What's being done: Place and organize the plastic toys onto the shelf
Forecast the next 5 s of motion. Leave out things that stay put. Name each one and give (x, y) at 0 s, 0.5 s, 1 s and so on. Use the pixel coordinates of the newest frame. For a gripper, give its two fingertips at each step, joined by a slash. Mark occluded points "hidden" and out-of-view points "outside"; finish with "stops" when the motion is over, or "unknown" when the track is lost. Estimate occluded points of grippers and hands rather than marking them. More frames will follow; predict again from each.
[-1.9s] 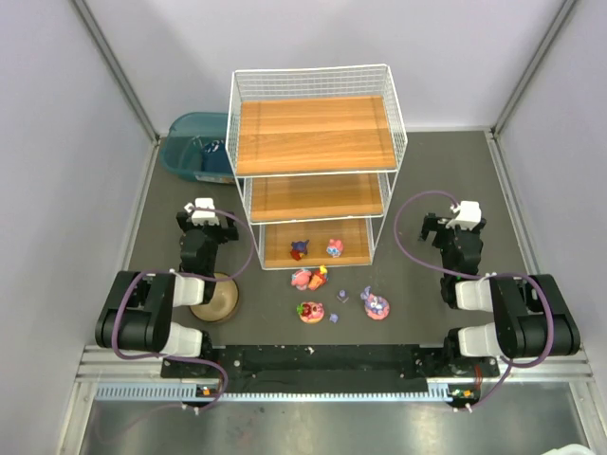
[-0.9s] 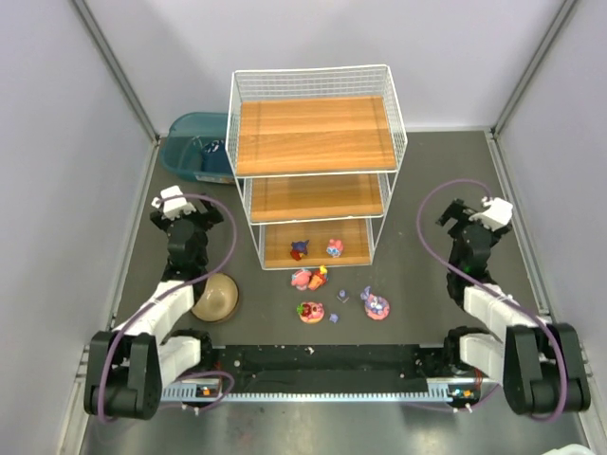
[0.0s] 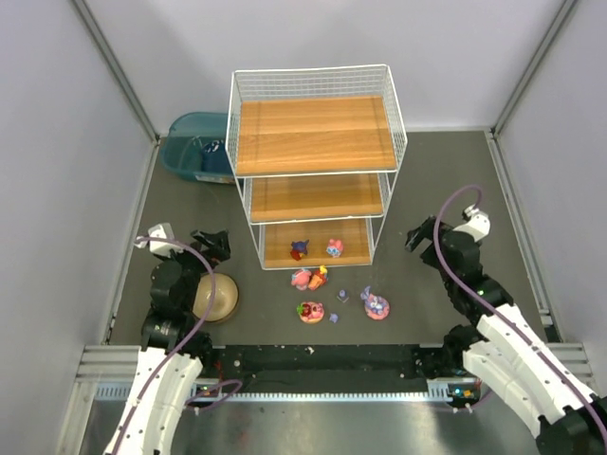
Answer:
white wire shelf with wooden boards: (316, 165) (316, 165) (316, 165) (316, 165) (316, 165) (316, 165) (316, 161) (315, 155) (313, 148) stops
dark purple and red toy figure: (299, 249) (299, 249) (299, 249) (299, 249) (299, 249) (299, 249) (299, 247) (299, 241) (299, 234) stops
pink and blue toy figure: (335, 247) (335, 247) (335, 247) (335, 247) (335, 247) (335, 247) (335, 244) (334, 237) (334, 230) stops
left gripper: (194, 234)/(227, 233) (214, 246)/(249, 259) (241, 260)/(257, 266) (254, 264)/(260, 267) (259, 263)/(260, 265) (263, 257)/(263, 259) (266, 254)/(266, 256) (269, 250)/(269, 252) (272, 243)/(272, 245) (267, 239)/(267, 241) (265, 242)/(265, 244)
right gripper: (407, 247)/(438, 264) (390, 265)/(417, 282) (374, 265)/(391, 277) (369, 264)/(378, 270) (367, 260)/(370, 262) (363, 258)/(365, 260) (363, 255)/(365, 257) (363, 247)/(364, 249) (361, 237)/(362, 239) (372, 235)/(373, 237) (382, 262)/(385, 265)

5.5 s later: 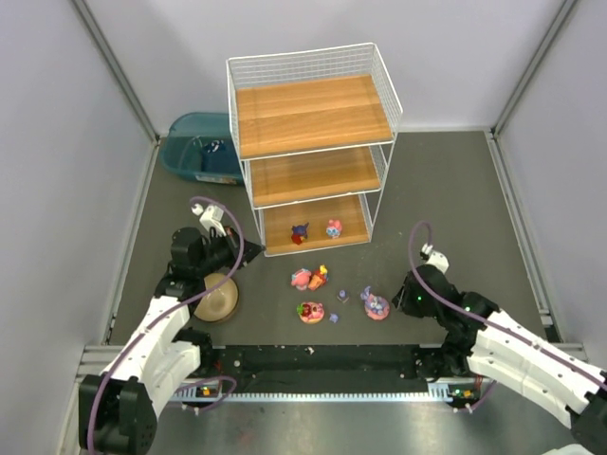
purple bunny on pink donut toy: (376, 304) (370, 305) (364, 306) (359, 307) (358, 307) (358, 307) (358, 307) (357, 305) (342, 245) (333, 207) (326, 214)
right gripper: (392, 300)/(396, 305) (383, 303)/(390, 310) (373, 306)/(385, 315) (364, 309)/(379, 320) (358, 329)/(368, 298) (348, 319)/(373, 303) (345, 315)/(372, 304) (345, 309)/(368, 307) (331, 264)/(355, 259) (318, 228)/(343, 222) (313, 230)/(338, 224)

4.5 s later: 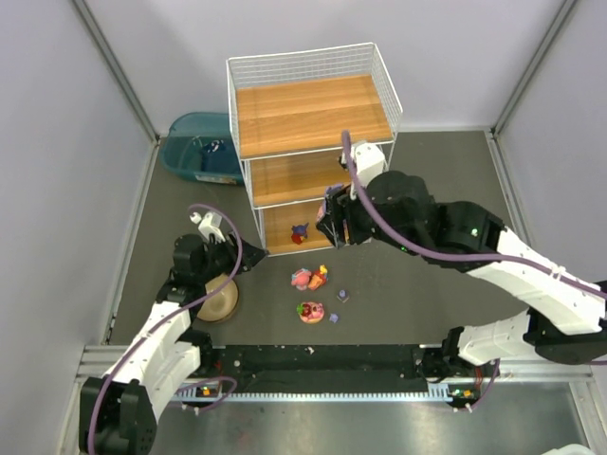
purple bunny on pink donut toy: (333, 205) (326, 213) (314, 194) (313, 185) (313, 181) (315, 176) (314, 174) (313, 165) stops
right gripper: (318, 226)/(342, 220) (313, 228)/(337, 223) (305, 200)/(327, 198) (302, 190)/(325, 187) (303, 185)/(325, 183) (304, 180)/(327, 178) (304, 178)/(326, 176) (301, 177)/(350, 169) (301, 177)/(353, 168) (307, 179)/(354, 172) (317, 178)/(349, 175)

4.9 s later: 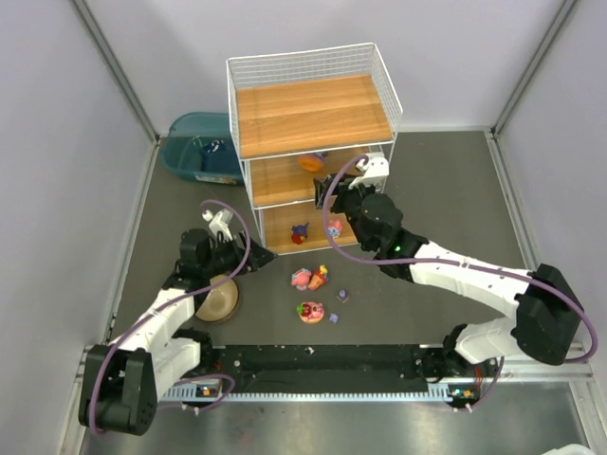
right gripper: (316, 180)/(351, 175) (325, 166)/(340, 169) (318, 159)/(327, 162) (314, 156)/(324, 157) (311, 154)/(321, 154) (309, 154)/(320, 154) (308, 154)/(319, 154) (309, 160)/(317, 161) (311, 165)/(318, 167) (309, 169)/(324, 164) (298, 167)/(341, 158)

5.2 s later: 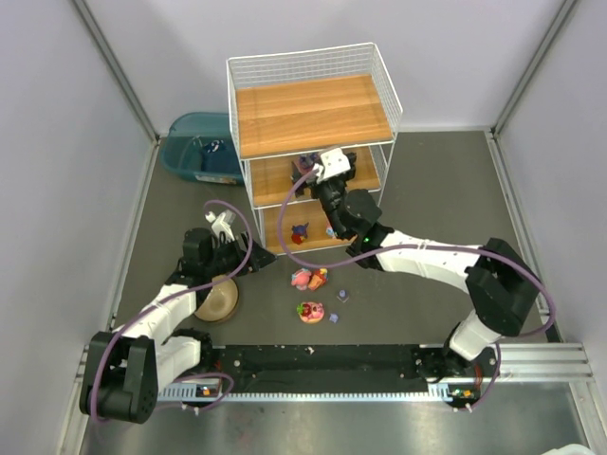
purple bunny on pink donut toy: (307, 164) (307, 164) (308, 164) (308, 164) (309, 166) (311, 168) (312, 169) (313, 170) (313, 170) (316, 170) (319, 170)
right gripper: (292, 164)/(350, 155) (287, 165)/(344, 155) (291, 166)/(334, 158) (298, 168)/(324, 163) (301, 172)/(322, 167) (302, 175)/(323, 171) (302, 181)/(325, 176) (302, 184)/(325, 177) (303, 185)/(327, 179) (302, 186)/(334, 179) (297, 185)/(344, 178)

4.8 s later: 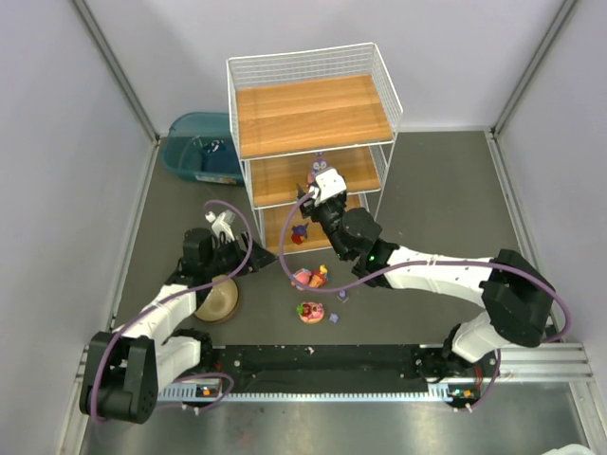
right gripper: (298, 186)/(343, 178) (297, 185)/(345, 176) (298, 184)/(349, 174) (300, 183)/(358, 169) (316, 173)/(360, 159) (317, 174)/(364, 158) (312, 180)/(372, 162) (312, 180)/(360, 169) (312, 181)/(349, 173) (310, 183)/(340, 177) (306, 184)/(333, 178)

